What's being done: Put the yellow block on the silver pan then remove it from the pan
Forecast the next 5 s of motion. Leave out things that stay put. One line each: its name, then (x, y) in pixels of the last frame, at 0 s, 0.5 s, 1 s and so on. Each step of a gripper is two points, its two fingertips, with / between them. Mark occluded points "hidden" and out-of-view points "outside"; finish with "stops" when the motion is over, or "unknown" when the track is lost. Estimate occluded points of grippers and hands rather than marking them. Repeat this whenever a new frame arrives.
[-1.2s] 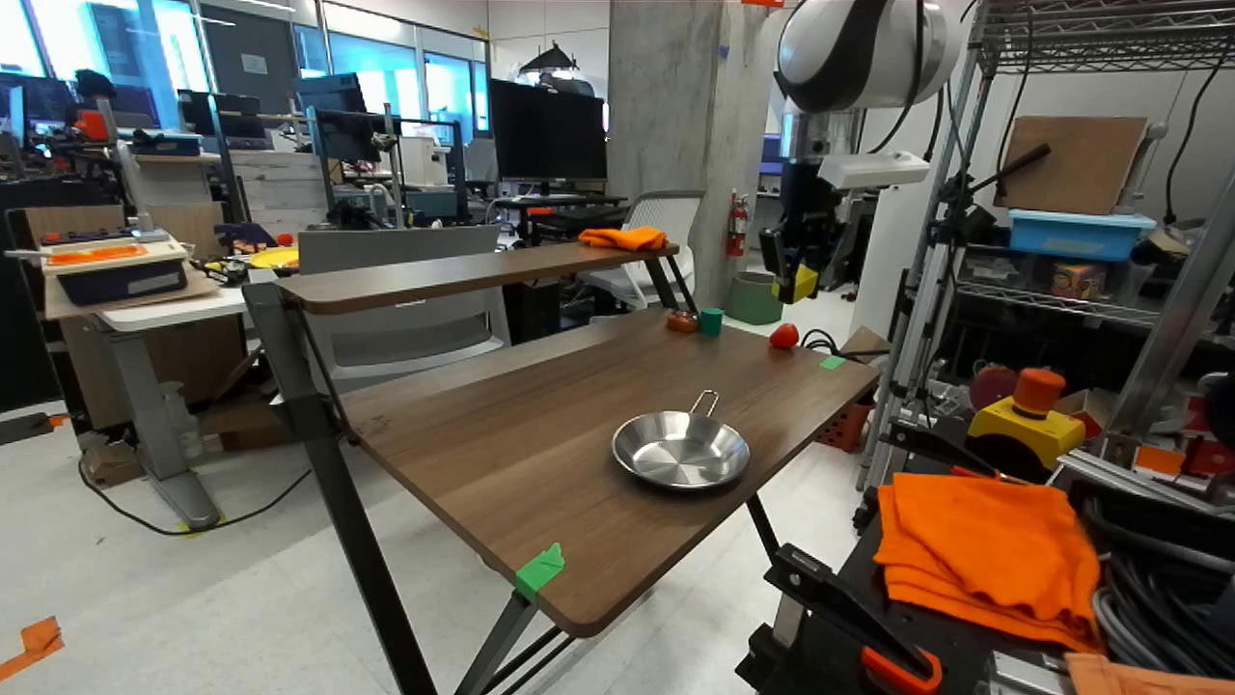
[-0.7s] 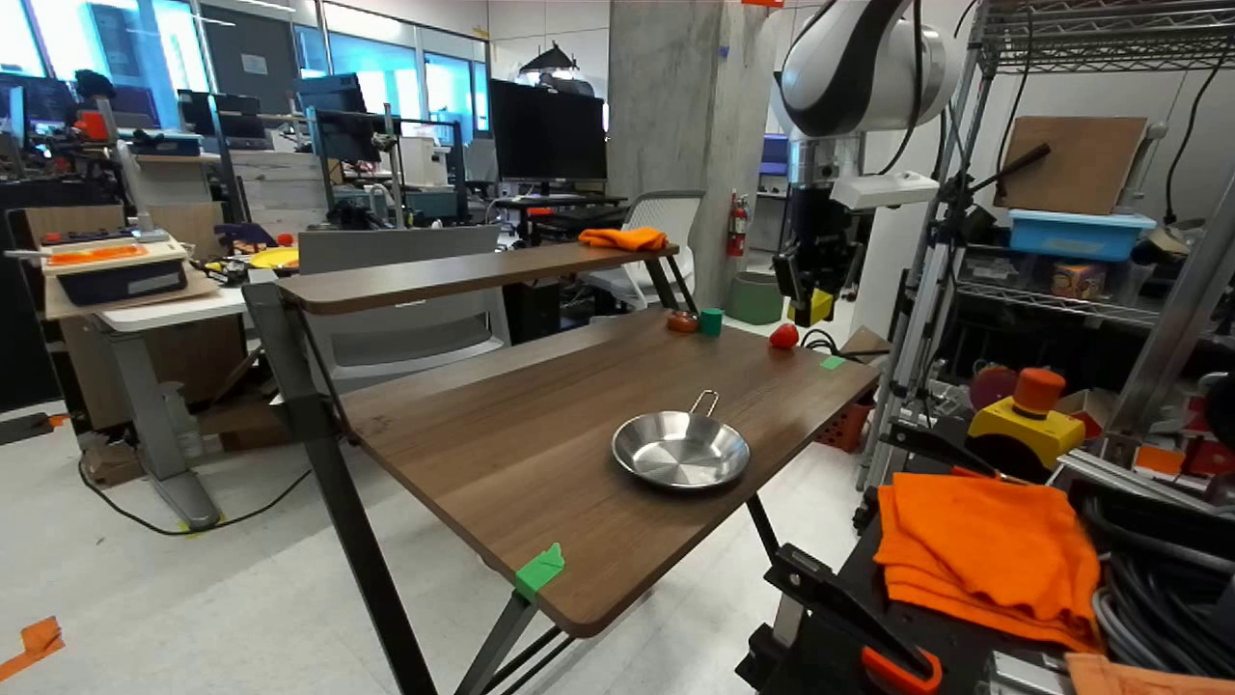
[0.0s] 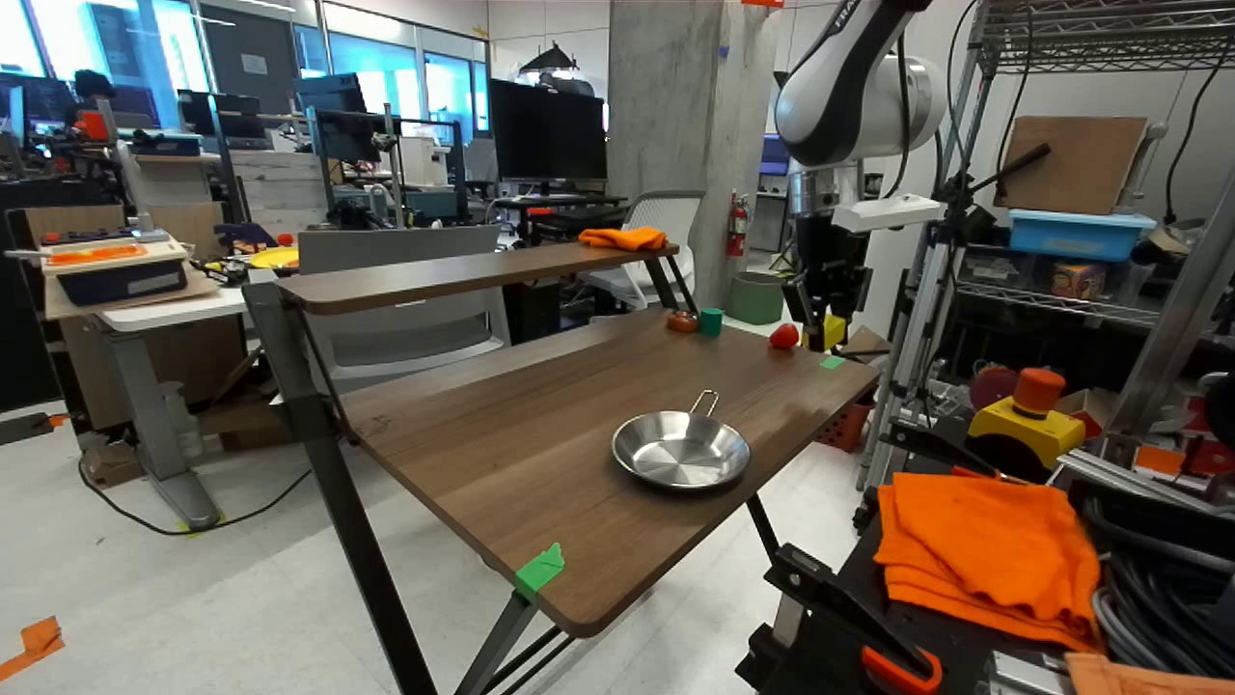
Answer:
yellow block: (824, 330) (835, 345) (837, 349) (842, 348) (831, 344) (813, 340) (794, 335) (787, 338) (785, 342) stops
gripper: (841, 345)/(821, 352) (853, 359)/(832, 366) (854, 363)/(832, 370) (872, 366)/(850, 375) (823, 339)/(803, 346) (802, 335)/(783, 342) (804, 346)/(786, 353) (802, 350)/(785, 357) (799, 353)/(783, 361) (803, 350)/(778, 363) (807, 342)/(772, 360)

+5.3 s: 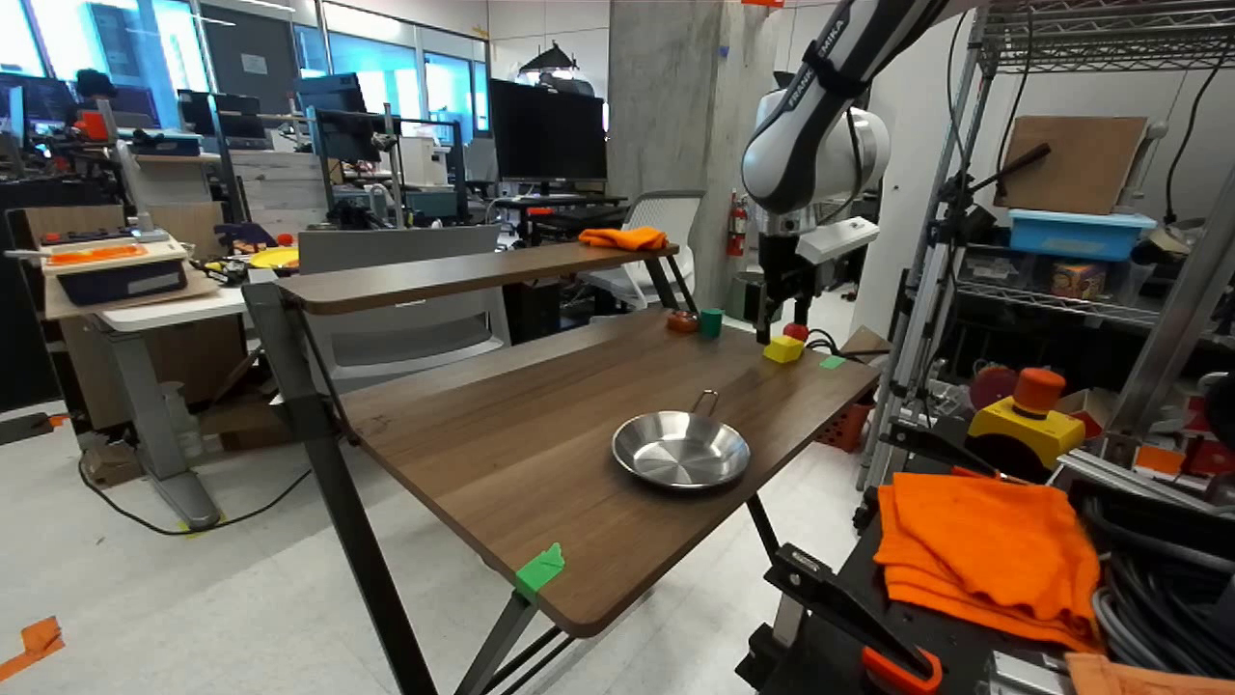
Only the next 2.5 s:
gripper: (801, 326)/(767, 344) (800, 293)/(766, 311) (804, 278)/(771, 298) (790, 279)/(752, 293) (790, 262)/(745, 272) (797, 227)/(747, 248)

